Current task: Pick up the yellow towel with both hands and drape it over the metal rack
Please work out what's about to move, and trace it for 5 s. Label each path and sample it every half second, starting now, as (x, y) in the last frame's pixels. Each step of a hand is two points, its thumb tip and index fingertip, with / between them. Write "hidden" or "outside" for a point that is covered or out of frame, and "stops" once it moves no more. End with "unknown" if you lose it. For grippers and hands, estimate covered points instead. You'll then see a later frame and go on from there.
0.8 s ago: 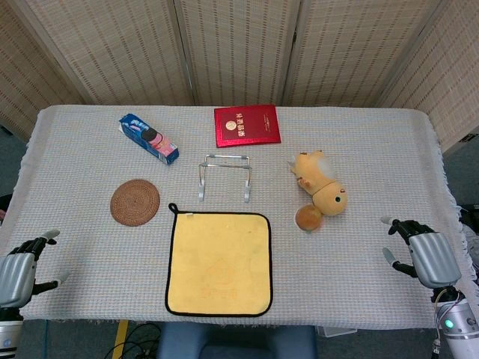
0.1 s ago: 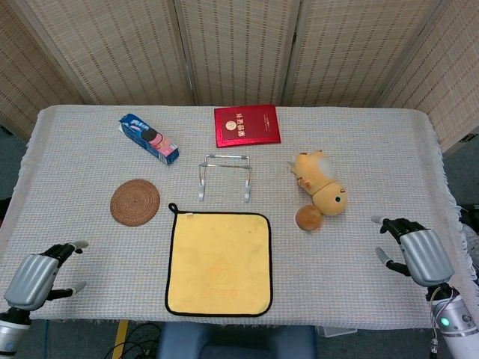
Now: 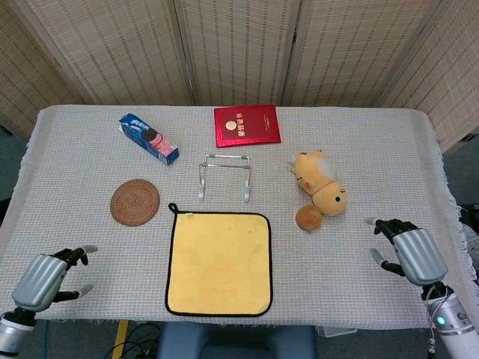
left robot hand: (92, 286)/(97, 248) (133, 305)/(150, 276) (161, 318)/(182, 293) (171, 317)/(190, 294) (175, 313)/(191, 291) (179, 308)/(191, 291) (180, 305)/(189, 293) (180, 305)/(187, 296) stops
right robot hand: (371, 249)/(365, 220) (359, 253)/(350, 224) (356, 256)/(347, 228) (359, 257)/(351, 228) (362, 257)/(354, 228) (363, 256)/(355, 228) (360, 258)/(352, 231) (334, 272)/(323, 249) (298, 296)/(284, 277) (278, 310)/(264, 294) (271, 312)/(258, 297)

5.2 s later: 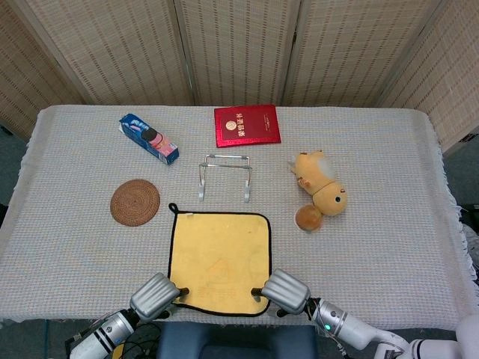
yellow towel with black backing: (220, 263) (219, 261) (219, 257) (219, 242) (215, 215) (214, 192) (215, 174) (219, 167) (220, 164) (220, 163) (219, 181)
left robot hand: (177, 306)/(185, 297) (178, 305)/(185, 296) (177, 297)/(185, 287) (178, 265)/(188, 250) (178, 206)/(180, 194) (175, 164)/(175, 154) (174, 142)/(173, 132) (178, 137)/(177, 127) (183, 129)/(180, 120) (182, 126)/(180, 117) (178, 141)/(176, 91)
right robot hand: (268, 312)/(256, 297) (262, 306)/(252, 295) (259, 296)/(252, 287) (254, 267)/(249, 258) (249, 219)/(246, 210) (248, 185)/(245, 176) (250, 164)/(248, 155) (256, 150)/(255, 141) (254, 144)/(253, 135) (249, 141)/(249, 132) (252, 140)/(240, 96)

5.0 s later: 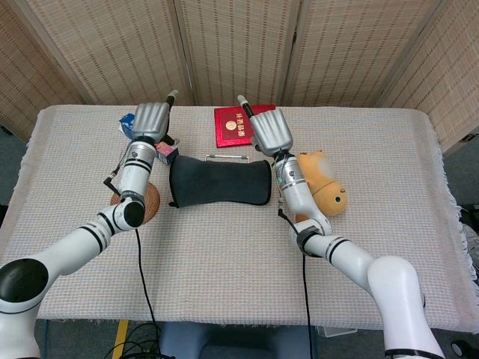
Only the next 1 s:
left robot hand: (178, 141)/(176, 91) (175, 145)/(169, 91) (150, 168)/(144, 117)
right robot hand: (252, 140)/(240, 96) (254, 139)/(242, 96) (275, 157)/(264, 130)

